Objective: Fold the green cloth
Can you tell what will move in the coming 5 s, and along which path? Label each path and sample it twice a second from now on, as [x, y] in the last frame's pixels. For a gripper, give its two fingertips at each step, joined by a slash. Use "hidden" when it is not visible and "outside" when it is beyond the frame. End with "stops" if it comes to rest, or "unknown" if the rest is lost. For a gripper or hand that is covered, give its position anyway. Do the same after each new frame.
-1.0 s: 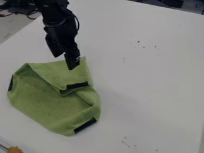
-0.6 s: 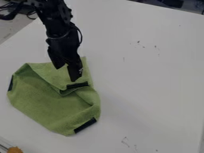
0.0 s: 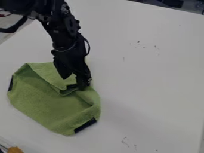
green cloth: [57, 95] [57, 95] [57, 95] [57, 95] [57, 96] [57, 97] [57, 97] [60, 96] [71, 82] [68, 67] [62, 63]
black robot gripper: [84, 89]/[68, 78] [82, 88]/[67, 76] [82, 88]/[68, 77] [81, 88]/[69, 78] [82, 91]/[68, 80] [82, 94]/[68, 85] [81, 96]/[66, 87] [76, 89]/[71, 86] [82, 67]/[77, 65] [76, 51]/[72, 49] [71, 48]/[67, 46]

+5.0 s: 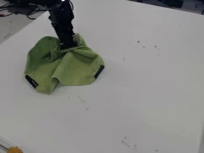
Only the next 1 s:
green cloth: [62, 63] [59, 61] [57, 61]
black robot gripper: [71, 48]/[67, 46] [64, 47]/[59, 45] [60, 45]/[55, 44]

